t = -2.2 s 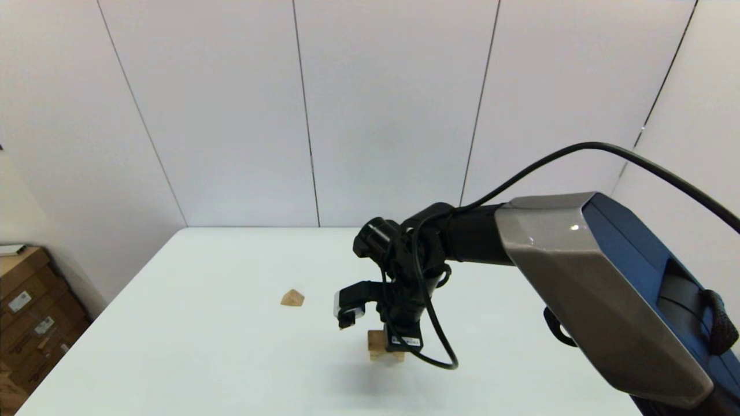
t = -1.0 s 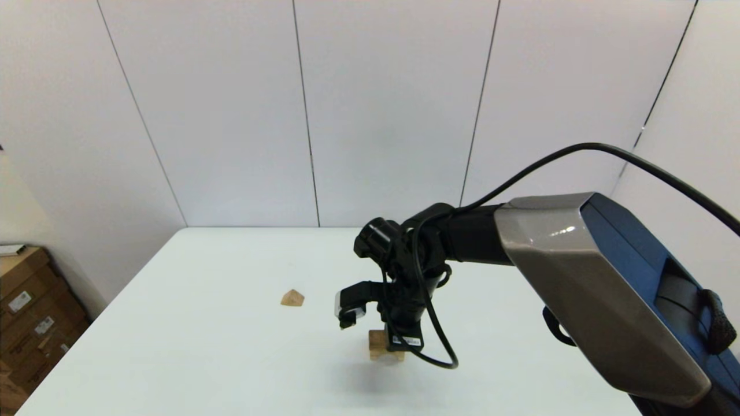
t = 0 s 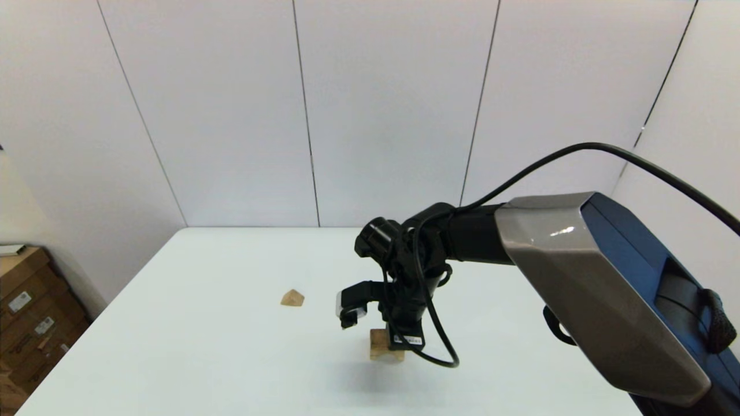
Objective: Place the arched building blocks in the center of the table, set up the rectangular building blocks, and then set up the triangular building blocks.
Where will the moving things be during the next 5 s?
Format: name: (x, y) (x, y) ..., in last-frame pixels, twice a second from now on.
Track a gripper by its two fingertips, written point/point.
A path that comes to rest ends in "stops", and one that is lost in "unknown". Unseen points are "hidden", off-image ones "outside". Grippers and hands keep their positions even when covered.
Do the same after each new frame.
robot's right gripper: (392, 342)/(391, 331) (393, 353)/(389, 321) (395, 338)/(393, 292) (446, 280)/(457, 217) (626, 256)/(653, 186) outside outside outside outside outside outside

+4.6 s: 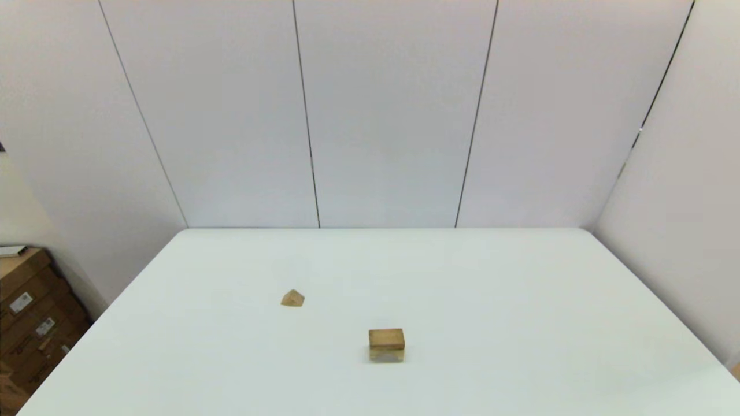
robot's left gripper: outside outside outside outside outside outside outside (6, 352)/(87, 367) (101, 286)/(167, 292) (164, 284)/(218, 291) (203, 280)/(250, 287)

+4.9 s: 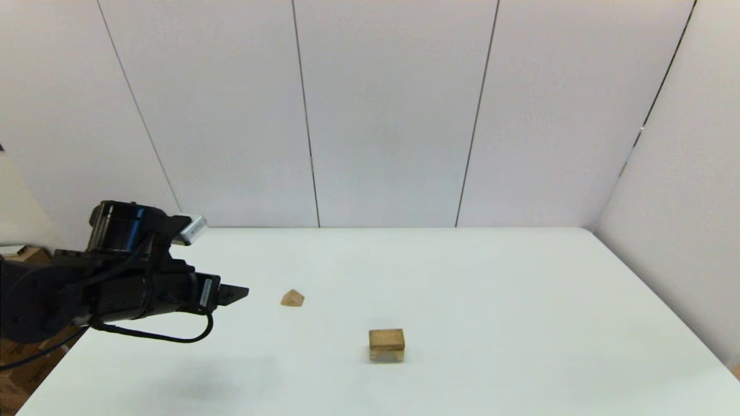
robot's left gripper: (196, 283)/(244, 290) (221, 259)/(264, 265) (234, 248)/(274, 259) (237, 249)/(260, 281) (248, 269)/(253, 309) (265, 278)/(266, 317) (275, 273)/(274, 312) (278, 272)/(269, 312) (282, 273)/(273, 312) (290, 277)/(281, 317) (292, 280)/(284, 319)

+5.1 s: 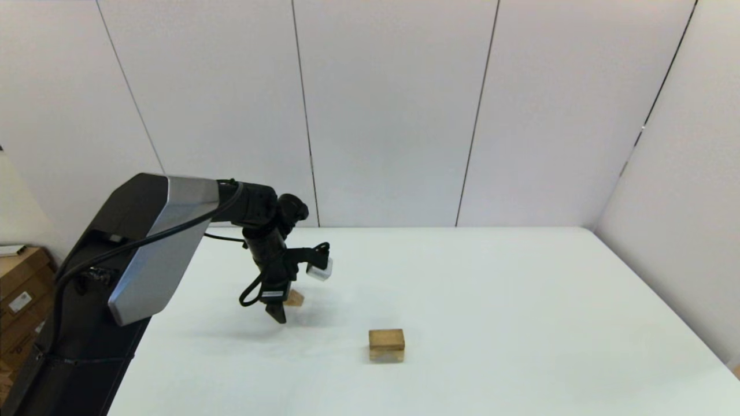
triangular wooden block: (293, 298) (293, 298) (293, 298) (293, 298) (293, 298) (291, 302) (290, 305) (290, 307) (297, 291) (322, 299) (349, 312)
robot's left gripper: (292, 280)/(284, 319) (292, 279)/(285, 318) (292, 282)/(283, 321) (291, 286)/(282, 325) (292, 288)/(283, 328) (292, 289)/(282, 328) (290, 298)/(285, 316) (289, 302)/(287, 310) (297, 286)/(295, 294) (322, 292)/(320, 301) (348, 305)/(347, 314)

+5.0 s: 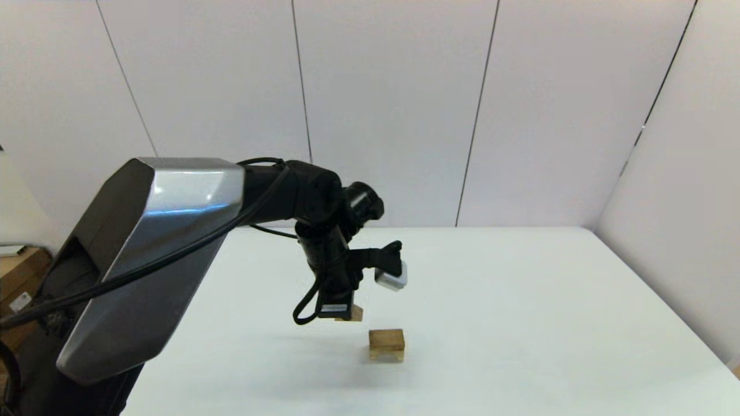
triangular wooden block: (349, 312) (367, 322) (378, 327) (383, 329) (385, 331) (382, 328) (383, 330) stops
robot's left gripper: (348, 305)/(347, 314) (371, 315)/(371, 325) (378, 321)/(378, 332) (383, 321)/(383, 331) (384, 322)/(384, 332) (380, 318)/(381, 329) (383, 320)/(384, 331) (386, 323)/(387, 334) (386, 325)/(386, 336) (385, 325)/(385, 336) (385, 315)/(386, 347)

